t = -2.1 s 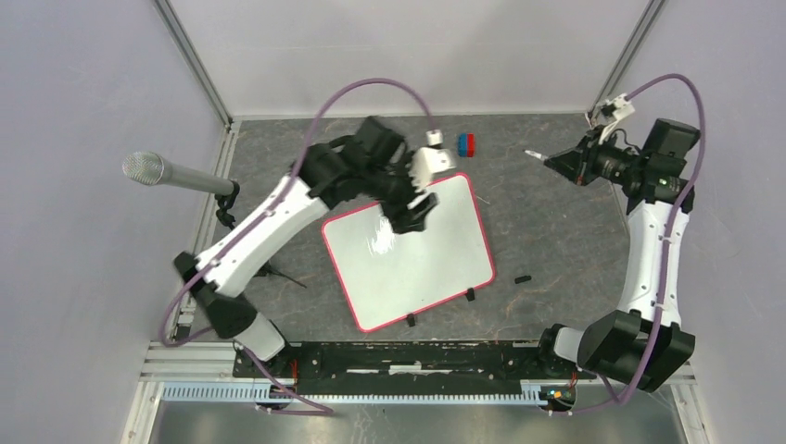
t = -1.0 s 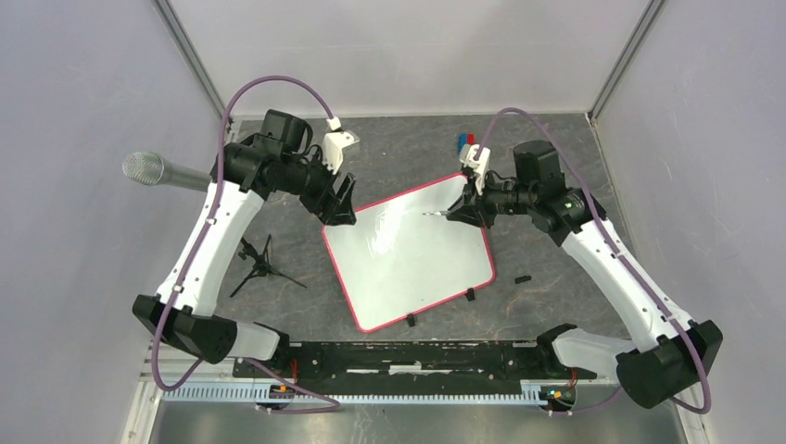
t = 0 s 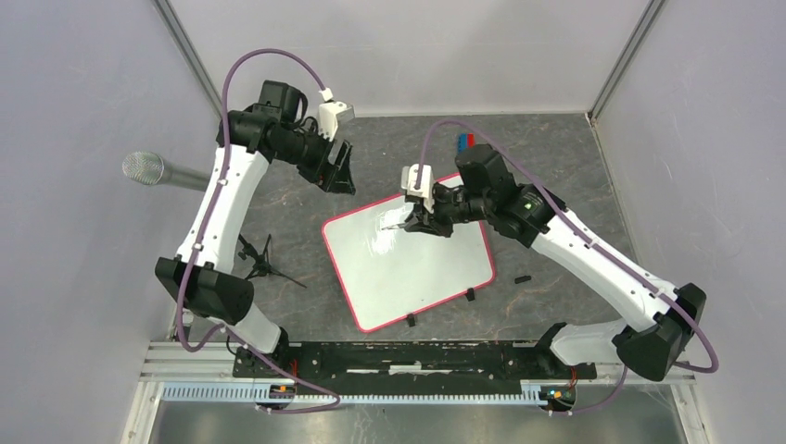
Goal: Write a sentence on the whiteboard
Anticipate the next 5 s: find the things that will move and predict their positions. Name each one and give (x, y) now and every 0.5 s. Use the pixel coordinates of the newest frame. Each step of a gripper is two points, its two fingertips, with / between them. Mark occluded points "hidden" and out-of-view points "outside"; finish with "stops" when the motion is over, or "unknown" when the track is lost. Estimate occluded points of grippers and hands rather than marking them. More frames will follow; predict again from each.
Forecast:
white marker pen: (402, 226) (393, 233) (400, 237) (403, 241) (403, 243) (404, 244) (404, 245) (392, 243) (381, 242) (371, 240) (370, 237)
robot's left gripper: (335, 177)/(355, 191) (358, 190)/(369, 196) (388, 207)/(393, 211) (405, 216)/(406, 216) (413, 219)/(413, 219) (404, 215)/(410, 224) (353, 204)/(364, 215) (354, 208)/(363, 216) (359, 210)/(364, 215) (359, 212)/(365, 217) (356, 206)/(365, 212)
robot's right gripper: (405, 226)/(406, 223) (397, 233)/(397, 230) (405, 237)/(405, 234) (406, 240)/(406, 237) (406, 243)/(406, 240) (409, 244)/(409, 241) (408, 243)/(409, 240) (394, 240)/(394, 238) (381, 242)/(382, 240) (374, 239)/(374, 236) (372, 237)/(373, 235)

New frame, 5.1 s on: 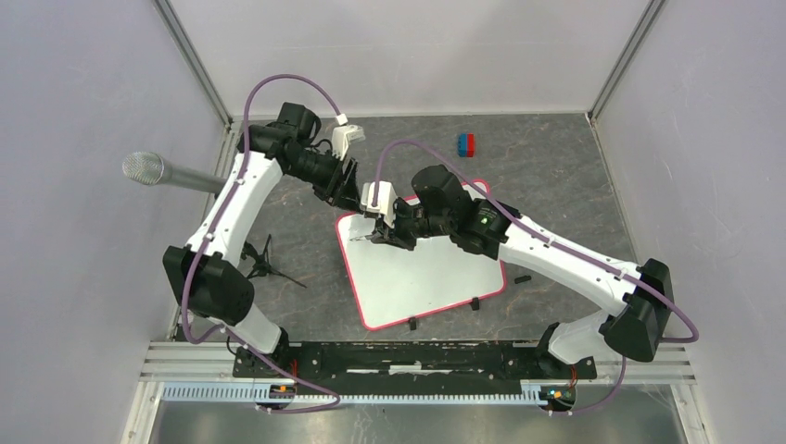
white marker pen: (370, 237) (368, 235) (365, 231) (362, 229) (362, 228) (362, 224) (363, 224) (364, 224) (366, 230) (370, 246) (372, 253)
robot's right gripper: (372, 238)/(373, 235) (373, 235)/(373, 232) (368, 233)/(369, 230) (365, 231)/(366, 228) (364, 229)/(365, 226) (367, 225)/(368, 222) (378, 221)/(379, 218) (368, 228)/(369, 225) (366, 229)/(367, 226) (376, 251)/(376, 248) (372, 247)/(373, 244)

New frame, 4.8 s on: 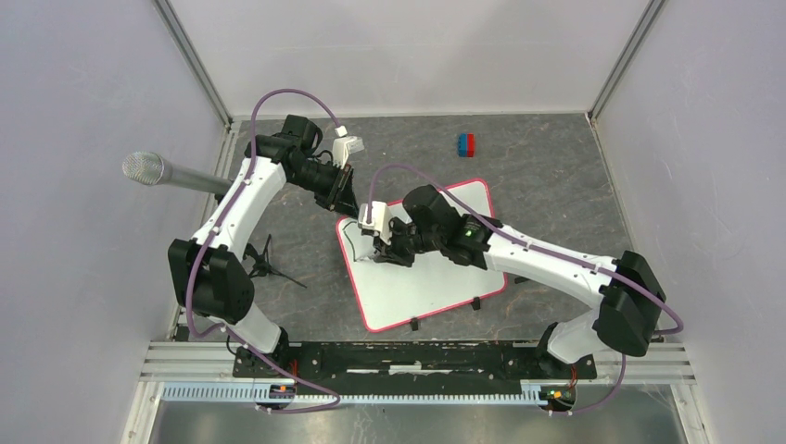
white marker pen: (372, 258) (373, 247) (373, 236) (374, 231) (378, 230) (379, 231) (379, 236) (377, 239) (379, 245) (382, 241) (382, 236)
robot's right gripper: (375, 256)/(376, 253) (372, 240)/(372, 237) (374, 234)/(375, 232) (378, 231)/(379, 228) (382, 228)/(382, 225) (383, 233)/(383, 230) (383, 235)/(384, 233) (380, 237)/(381, 235) (382, 244)/(383, 242) (384, 238)/(385, 235) (384, 235)/(385, 232)

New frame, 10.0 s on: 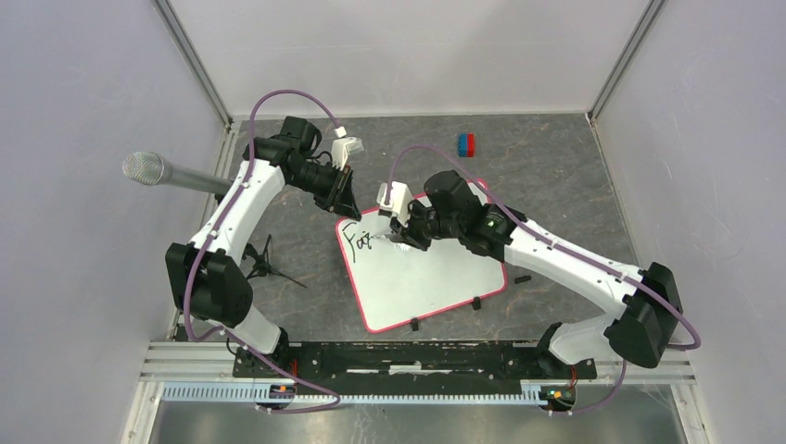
white marker pen: (389, 235) (392, 234) (393, 231) (394, 235) (395, 239) (395, 240) (395, 222) (394, 218) (398, 234) (399, 236) (400, 228)
robot's right gripper: (392, 236)/(392, 234) (395, 233)/(396, 231) (397, 231)/(398, 229) (392, 227)/(393, 225) (397, 237)/(397, 234) (399, 240)/(399, 237) (398, 222)/(398, 219) (398, 218)/(399, 215) (403, 236)/(404, 233) (402, 239)/(403, 237) (401, 226)/(402, 224)

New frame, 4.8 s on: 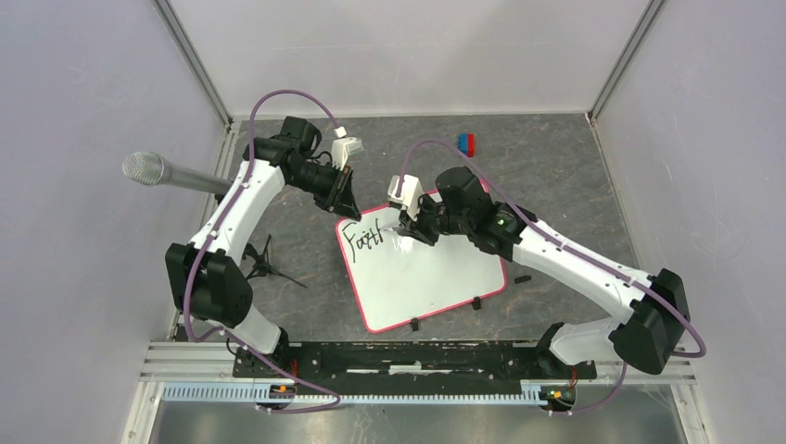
white marker pen: (398, 229) (403, 226) (406, 239) (412, 235) (416, 227) (418, 225) (417, 224) (415, 228) (418, 231) (420, 222) (422, 234)
robot's right gripper: (400, 228)/(401, 226) (405, 225)/(406, 223) (411, 242)/(411, 240) (411, 238)/(412, 235) (421, 227)/(421, 225) (421, 227)/(422, 224) (421, 224)/(422, 222) (415, 227)/(416, 225) (421, 231)/(422, 229) (423, 221)/(424, 218) (425, 235)/(426, 232)

